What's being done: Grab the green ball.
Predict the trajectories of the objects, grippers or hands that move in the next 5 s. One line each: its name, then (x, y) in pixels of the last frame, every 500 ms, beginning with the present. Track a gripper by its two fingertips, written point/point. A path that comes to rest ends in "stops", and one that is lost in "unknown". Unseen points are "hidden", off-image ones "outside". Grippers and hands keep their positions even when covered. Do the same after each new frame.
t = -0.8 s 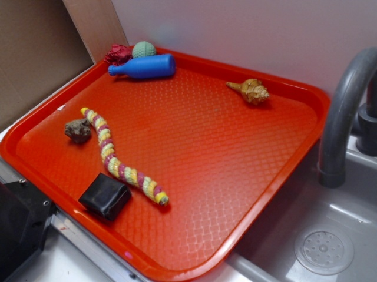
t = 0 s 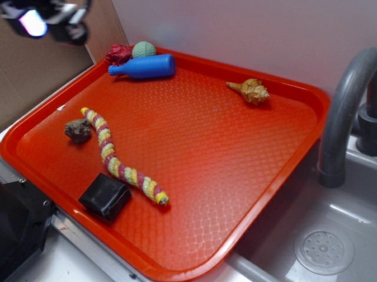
green ball: (144, 52) (144, 52) (144, 52) (144, 52) (144, 52) (143, 52) (142, 53) (140, 52) (139, 51) (137, 52) (136, 52)
crumpled red paper: (118, 56) (118, 56) (118, 56) (118, 56) (118, 56) (118, 56) (117, 56) (115, 56) (114, 57) (111, 59) (107, 62)
robot's right gripper: (39, 33)/(73, 38) (83, 40)/(117, 42) (97, 38)/(128, 42) (123, 34)/(155, 39) (130, 45)/(164, 46) (137, 42)/(168, 47) (134, 41)/(163, 49) (130, 41)/(158, 49) (122, 40)/(150, 49) (121, 46)/(149, 56) (129, 49)/(145, 56)

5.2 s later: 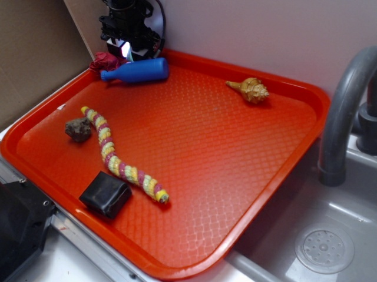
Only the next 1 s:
green ball: (135, 52) (133, 48) (99, 10)
robot's right gripper: (130, 49)/(145, 55) (132, 50)/(145, 55) (82, 2)/(99, 4)

